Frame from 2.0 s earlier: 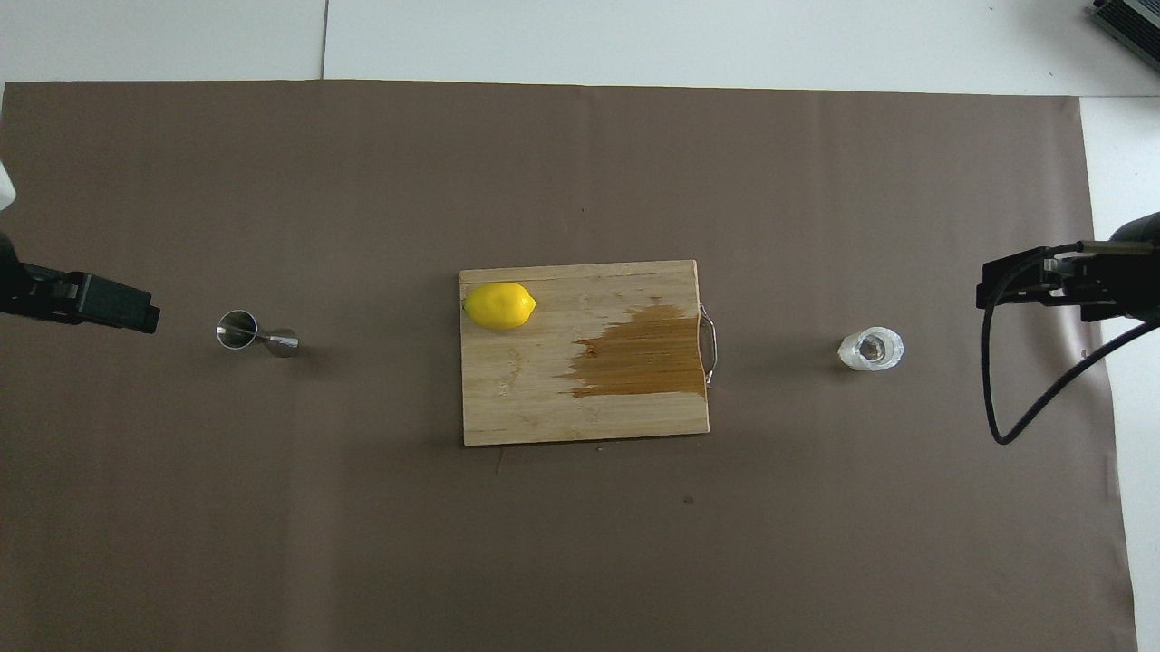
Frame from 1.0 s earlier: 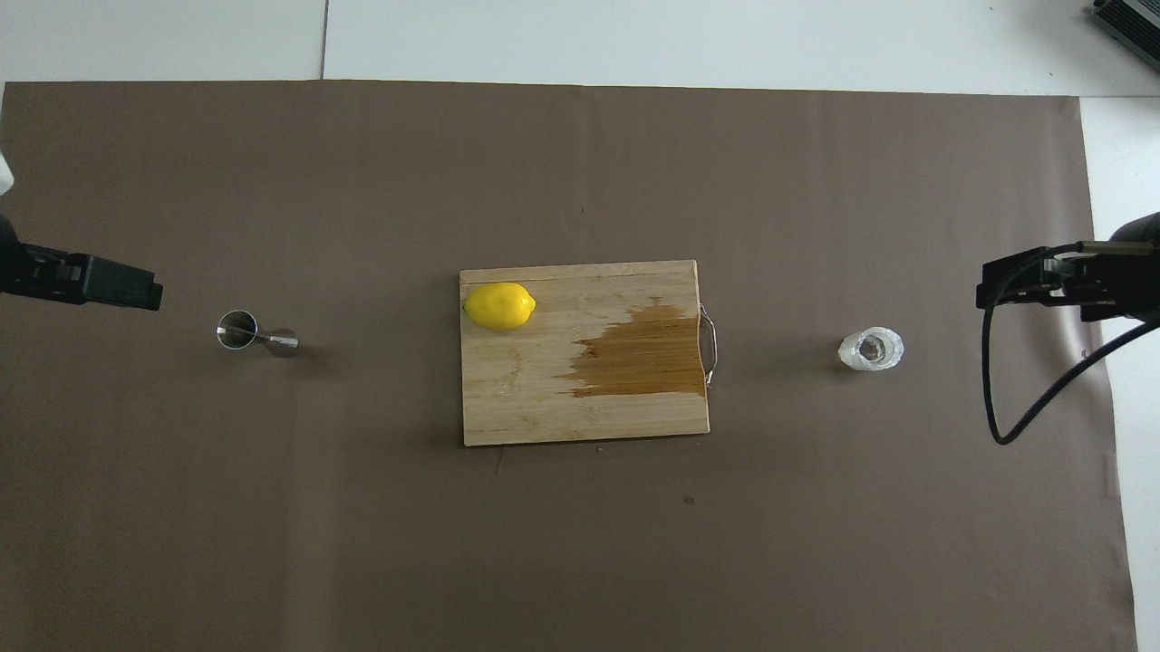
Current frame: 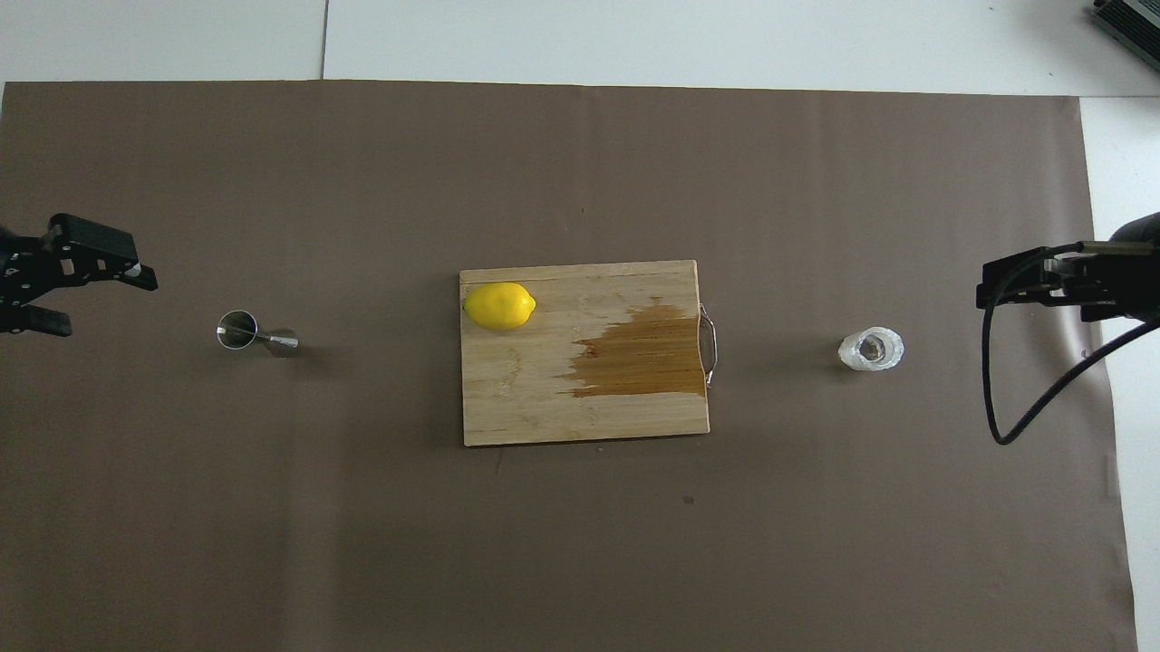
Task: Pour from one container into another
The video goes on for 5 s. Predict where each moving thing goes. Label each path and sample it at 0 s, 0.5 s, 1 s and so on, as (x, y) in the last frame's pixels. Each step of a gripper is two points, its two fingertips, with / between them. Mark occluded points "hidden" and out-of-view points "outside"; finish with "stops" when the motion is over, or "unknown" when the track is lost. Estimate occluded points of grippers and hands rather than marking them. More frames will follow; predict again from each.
steel jigger: (256, 335) (256, 335) (256, 335) (256, 335) (256, 335) (256, 335) (255, 334) (254, 331) (259, 323) (286, 284) (409, 280)
robot's left gripper: (145, 279)/(64, 323) (181, 252)/(165, 329) (189, 299)/(214, 370) (195, 303)/(231, 362) (222, 294)/(260, 350) (224, 292)/(263, 347) (220, 293)/(258, 345) (232, 302)/(253, 330) (233, 300)/(254, 329) (267, 250)/(288, 285) (392, 243)/(409, 282)

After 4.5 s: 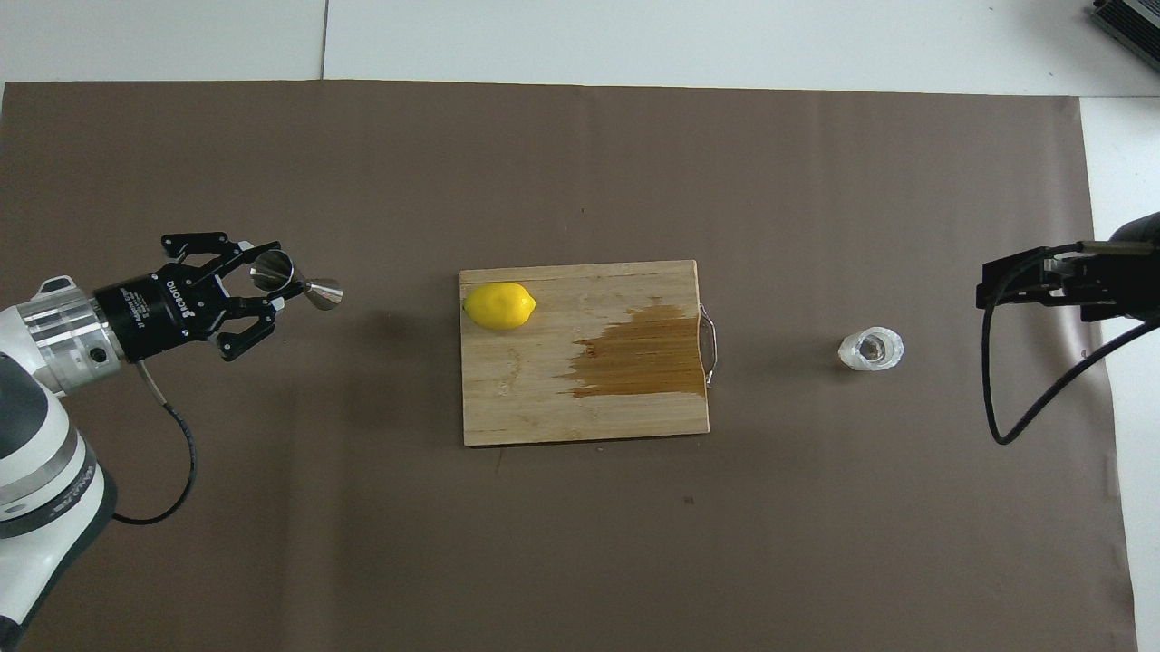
steel jigger: (294, 281) (418, 279) (537, 301) (624, 329) (653, 337) (654, 337) (654, 339) (655, 345) stops
robot's left gripper: (276, 246)/(296, 281) (403, 244)/(420, 283) (548, 265)/(571, 299) (637, 315)/(659, 348) (648, 309)/(670, 340) (649, 311)/(670, 342) (649, 313)/(671, 344) (647, 314)/(671, 348) (636, 304)/(678, 363) (640, 281)/(686, 347) (588, 208)/(617, 284)
robot's right gripper: (1082, 308)/(984, 296) (1082, 308)/(984, 296) (1082, 308)/(984, 296) (1082, 308)/(984, 296) (1082, 308)/(984, 296) (1082, 308)/(984, 296) (1083, 295)/(987, 303) (1069, 283)/(998, 332) (1021, 290)/(992, 365) (948, 314)/(945, 387) (906, 318)/(915, 385)

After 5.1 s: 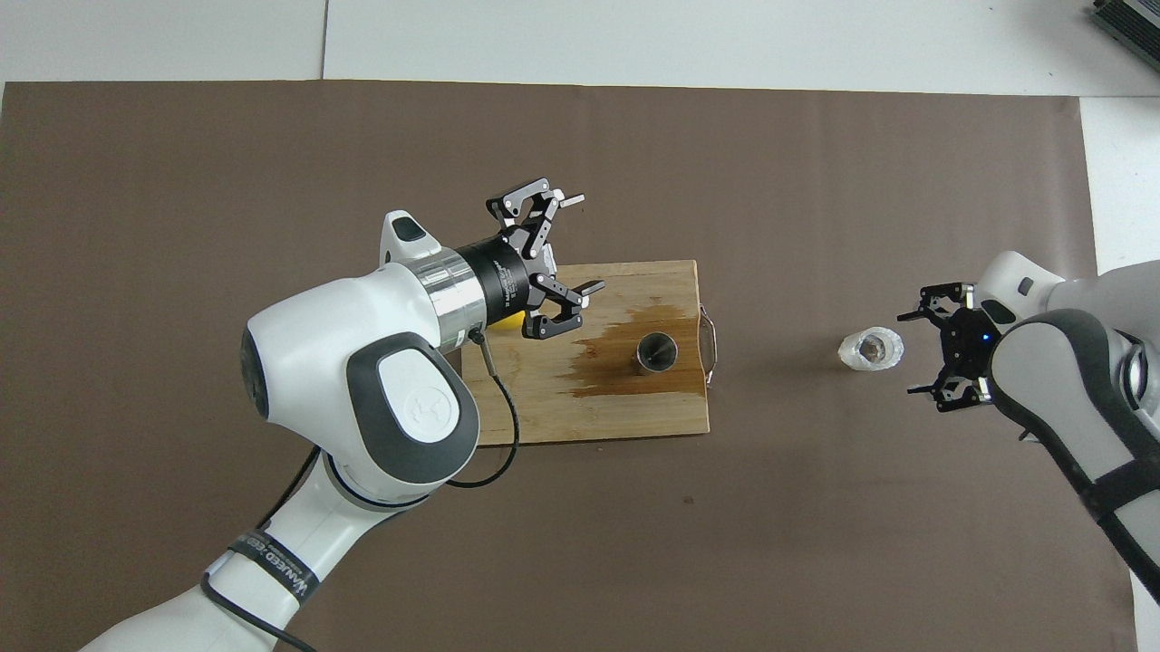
small clear glass: (870, 350) (870, 350) (870, 350) (861, 327) (822, 308) (755, 297) (705, 313) hidden hidden (714, 326) (718, 325)
robot's left gripper: (575, 195)/(594, 275) (547, 240)/(511, 304) (451, 247)/(395, 294) (335, 243)/(269, 269) (222, 254)/(151, 266) (138, 260)/(57, 264) (123, 294)/(23, 284) (150, 300)/(48, 291) (150, 301)/(48, 293) (134, 310)/(28, 302) (138, 325)/(34, 317)
robot's right gripper: (900, 320)/(910, 386) (874, 325)/(882, 387) (865, 330)/(871, 379) (866, 316)/(867, 348) (814, 291)/(814, 326) (757, 279)/(755, 316) (709, 297)/(709, 334) (714, 301)/(721, 338) stops

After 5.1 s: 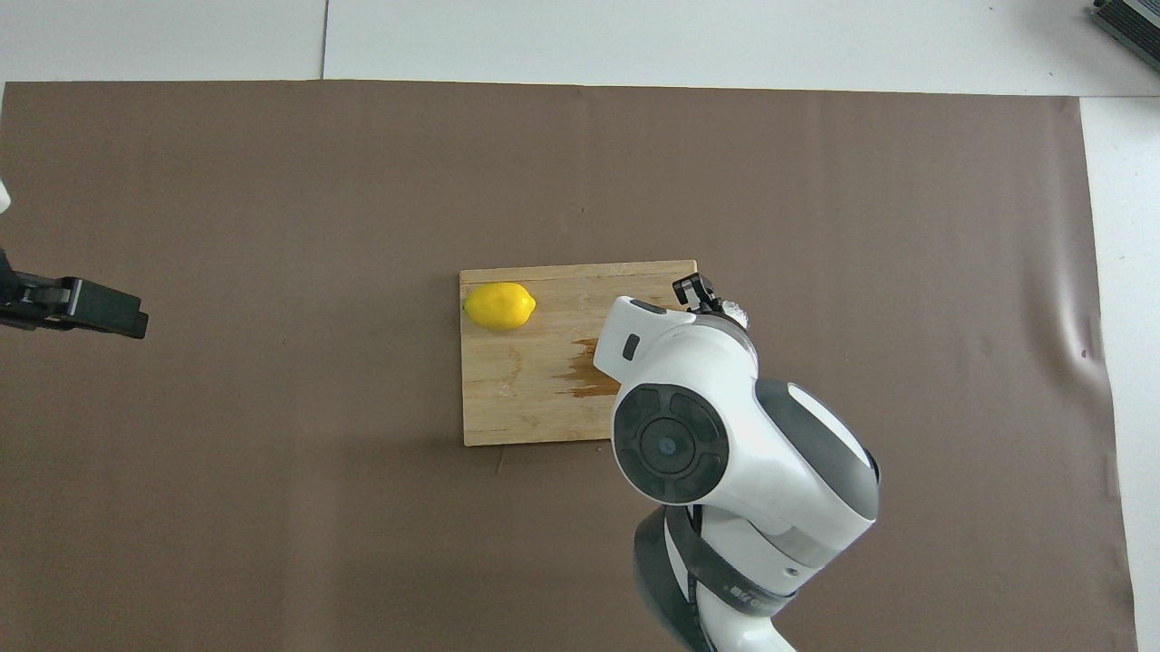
small clear glass: (720, 324) (721, 324) (712, 327) (710, 328) (709, 328) (707, 326) (702, 327) hidden (736, 337) (782, 343) (835, 351)
robot's left gripper: (133, 325)/(30, 318) (134, 325)/(30, 319) (115, 328)/(11, 325) (115, 335)/(8, 329) (114, 335)/(6, 329) (114, 335)/(6, 330) (115, 334)/(7, 328) (146, 320)/(38, 318) (154, 306)/(47, 303) (151, 308)/(44, 305) (145, 308)/(38, 306)
robot's right gripper: (713, 305)/(728, 340) (714, 304)/(730, 340) (703, 310)/(718, 345) (704, 308)/(719, 344) (703, 307)/(717, 342) (702, 306)/(715, 341) (697, 308)/(709, 344) (693, 309)/(702, 347) (730, 311)/(734, 348) (788, 327)/(792, 363) (836, 337)/(842, 370)

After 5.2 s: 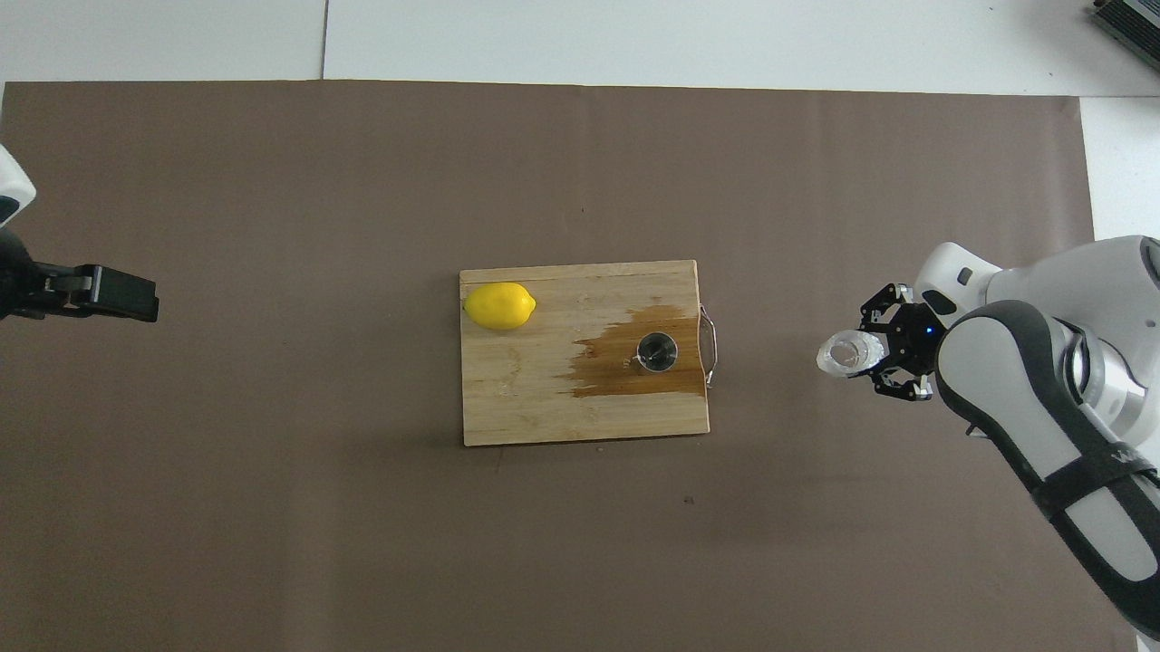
robot's right gripper: (844, 339)/(850, 371) (859, 347)/(866, 378) (862, 330)/(876, 392) (886, 284)/(890, 356) (949, 209)/(922, 287) (984, 207)/(916, 271) (1009, 245)/(913, 260) (1025, 247)/(928, 252) (1044, 259)/(947, 261) (1062, 277)/(962, 274) (1076, 300)/(974, 296)

